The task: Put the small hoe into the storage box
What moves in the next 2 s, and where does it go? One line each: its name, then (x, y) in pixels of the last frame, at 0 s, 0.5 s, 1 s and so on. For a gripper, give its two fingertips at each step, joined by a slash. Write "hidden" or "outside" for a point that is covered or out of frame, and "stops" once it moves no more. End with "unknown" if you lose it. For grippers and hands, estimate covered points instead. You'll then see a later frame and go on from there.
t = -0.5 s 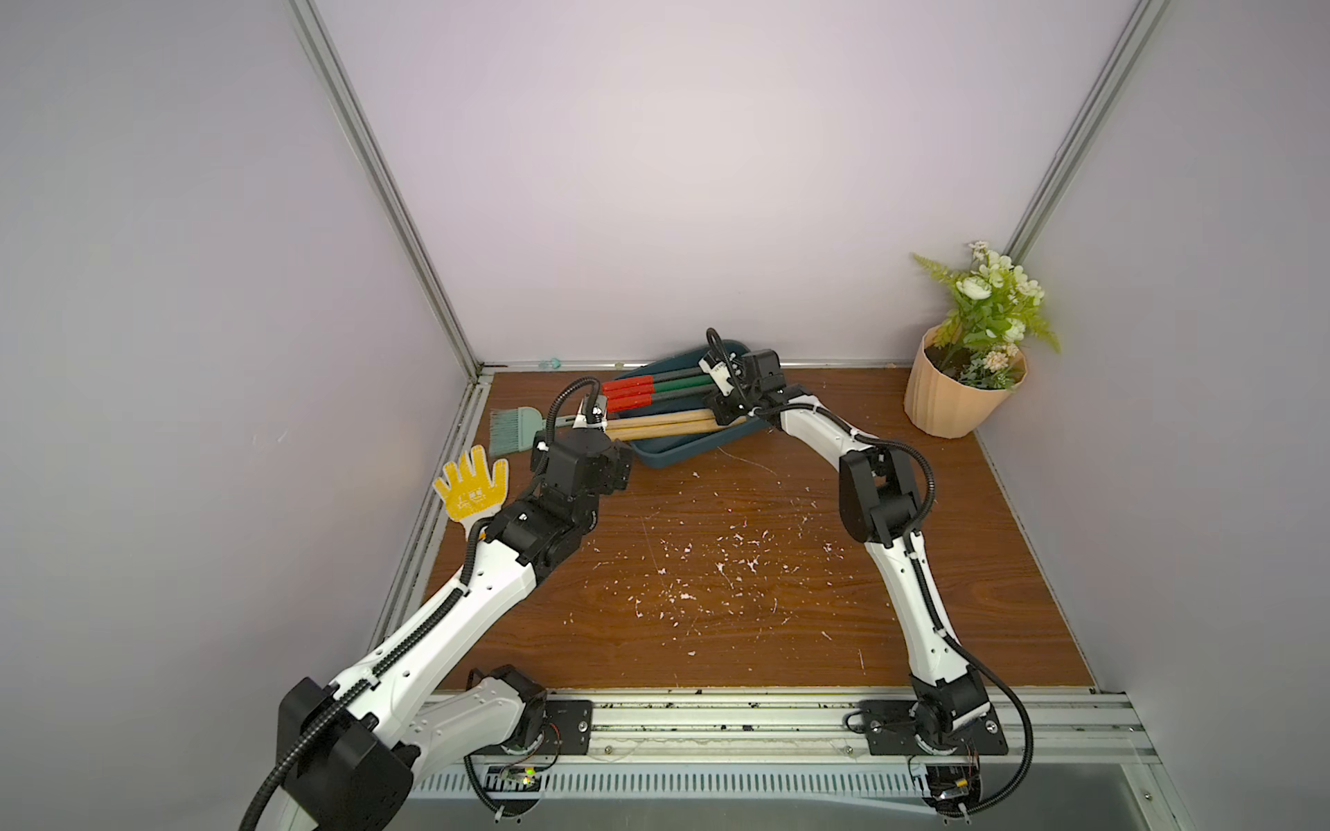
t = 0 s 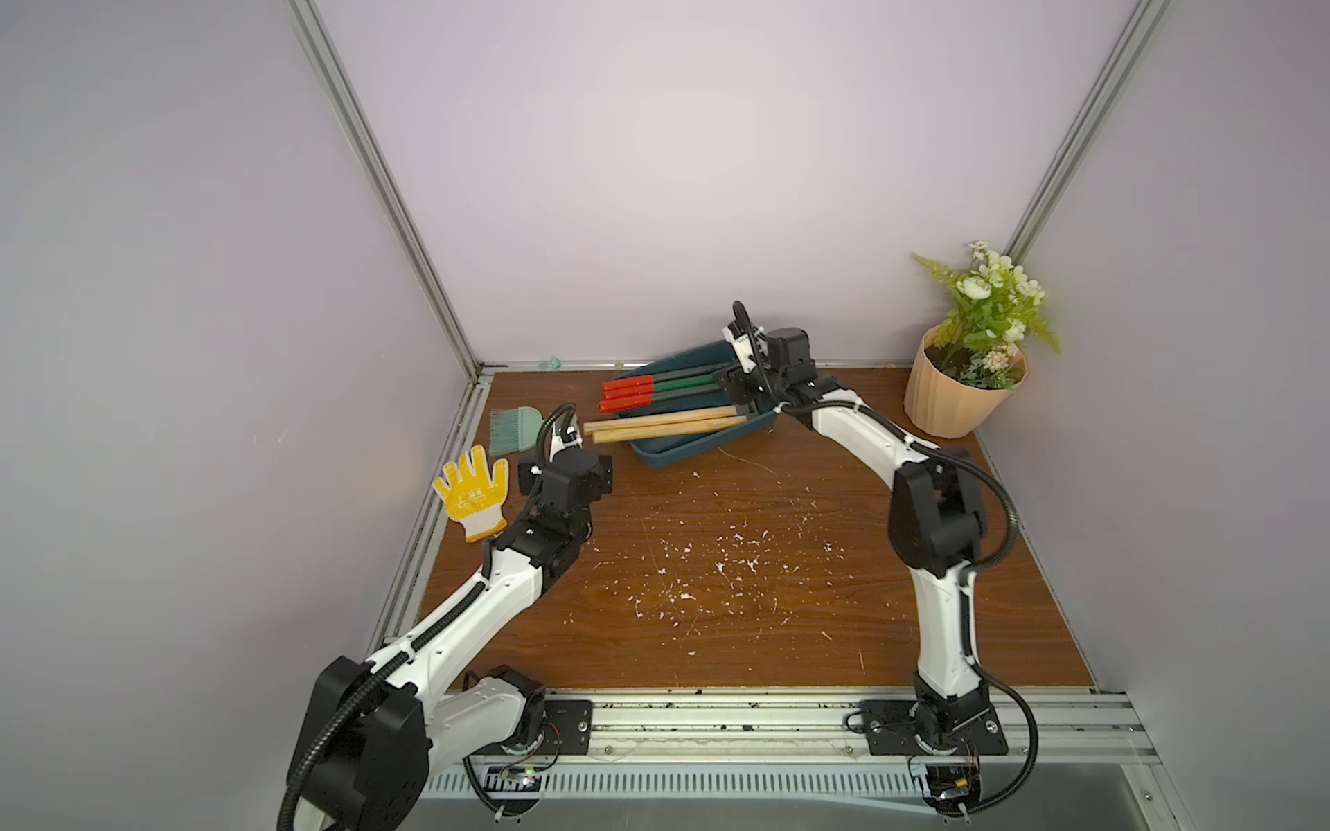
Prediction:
robot's left gripper: (538, 453)/(593, 449) (509, 498)/(560, 486) (502, 489)/(552, 478) (516, 484)/(566, 478) (517, 483)/(567, 478)
robot's right gripper: (713, 376)/(733, 365) (852, 475)/(903, 476) (886, 501)/(940, 510) (869, 485)/(921, 489) (869, 481)/(921, 485)

